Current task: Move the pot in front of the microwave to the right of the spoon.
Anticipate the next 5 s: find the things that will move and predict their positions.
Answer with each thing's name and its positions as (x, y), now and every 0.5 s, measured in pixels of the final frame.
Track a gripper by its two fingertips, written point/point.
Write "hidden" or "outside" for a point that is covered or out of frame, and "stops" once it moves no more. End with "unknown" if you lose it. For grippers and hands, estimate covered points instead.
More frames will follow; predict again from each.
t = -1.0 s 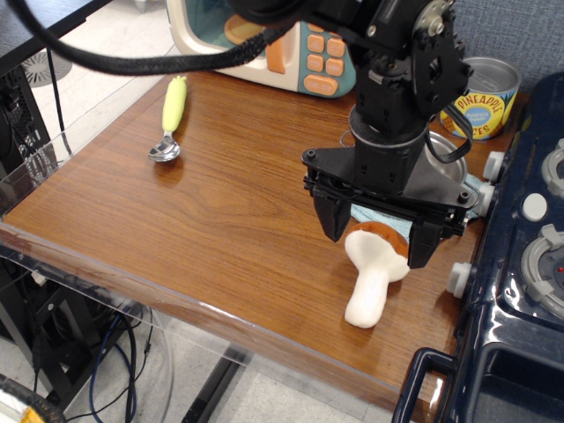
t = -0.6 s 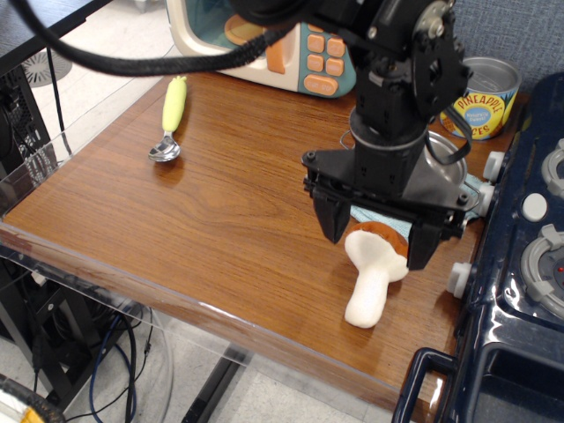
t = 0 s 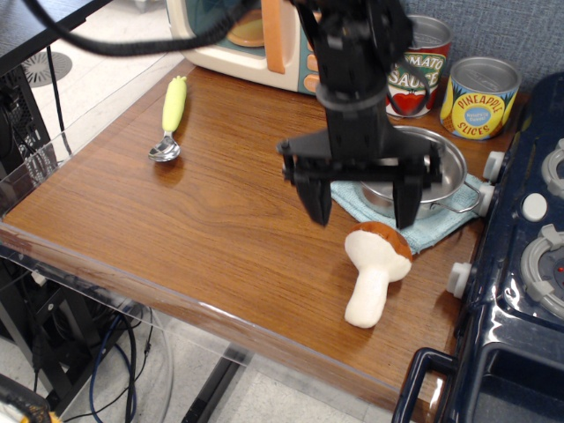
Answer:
small steel pot: (409, 174) (409, 174) (409, 174) (409, 174) (425, 174) (418, 183) (365, 143) (297, 111) (261, 107) (261, 113) (262, 113)
black robot gripper: (321, 225)/(404, 228) (313, 186)/(389, 181) (319, 182)/(389, 176) (336, 196)/(392, 191) (361, 196)/(382, 190) (355, 194)/(372, 189) (301, 158)/(316, 153) (239, 127)/(252, 122) (210, 121)/(222, 116) (210, 137)/(225, 132) (194, 147)/(234, 135)

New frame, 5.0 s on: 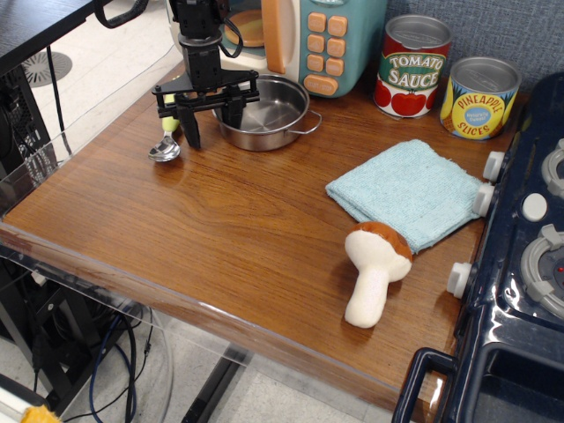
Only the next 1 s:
black robot gripper: (194, 147)/(234, 135) (185, 125)/(236, 113) (175, 102)/(238, 91)

